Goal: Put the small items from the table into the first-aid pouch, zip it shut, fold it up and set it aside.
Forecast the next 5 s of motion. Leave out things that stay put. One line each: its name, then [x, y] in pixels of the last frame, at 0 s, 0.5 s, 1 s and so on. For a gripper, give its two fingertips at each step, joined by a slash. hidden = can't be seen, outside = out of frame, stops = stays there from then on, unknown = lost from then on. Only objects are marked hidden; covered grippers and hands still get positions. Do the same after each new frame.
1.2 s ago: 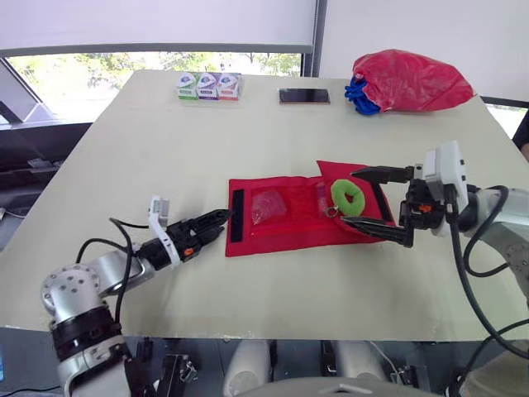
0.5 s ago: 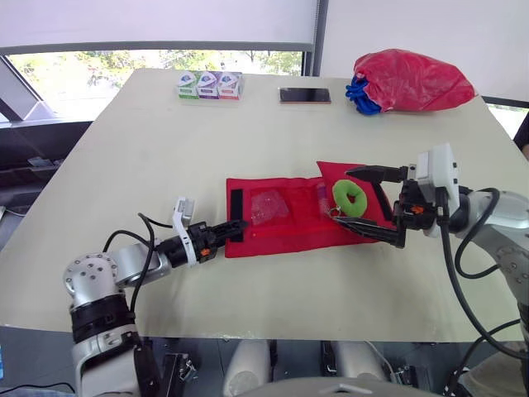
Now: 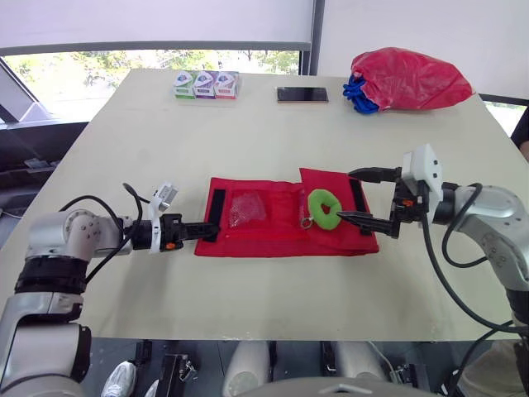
red first-aid pouch: [288, 215] [284, 211] [291, 200] [305, 196] [324, 201] [338, 207] [341, 209] [348, 210] stops
left gripper: [220, 228]/[217, 232] [218, 209]/[216, 213] [251, 185]/[248, 188] [284, 174]/[280, 176] [321, 186]/[318, 189] [353, 202]/[350, 204] [367, 191]/[362, 195] [380, 200]/[367, 189] [379, 227]/[371, 193] [384, 222]/[376, 185] [387, 214]/[380, 178]
right gripper: [336, 213]/[347, 174] [309, 197]/[311, 194] [304, 203]/[307, 201] [312, 206]/[316, 201] [377, 218]/[390, 197] [415, 227]/[435, 195] [419, 228]/[439, 197] [420, 225]/[441, 195] [415, 223]/[437, 192] [418, 229]/[440, 199] [423, 237]/[445, 208]

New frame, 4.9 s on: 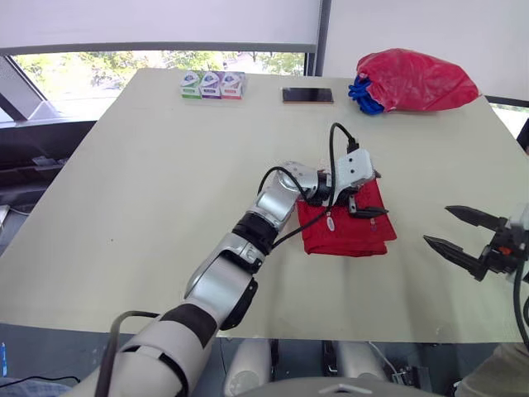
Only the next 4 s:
red first-aid pouch: [345, 212] [345, 212] [345, 212] [345, 212] [343, 212] [340, 212] [340, 208] [402, 146] [427, 138]
left gripper: [389, 212]/[381, 175] [380, 223]/[376, 189] [369, 191]/[354, 165] [364, 181]/[351, 172] [326, 199]/[315, 178] [289, 217]/[278, 183] [269, 223]/[257, 181] [273, 185]/[257, 144] [272, 173]/[252, 135]
right gripper: [422, 236]/[444, 208] [427, 240]/[448, 211] [428, 235]/[450, 207] [422, 234]/[443, 205] [394, 235]/[409, 219] [366, 237]/[376, 232] [347, 232]/[353, 235] [389, 163]/[393, 167] [406, 148]/[409, 152]

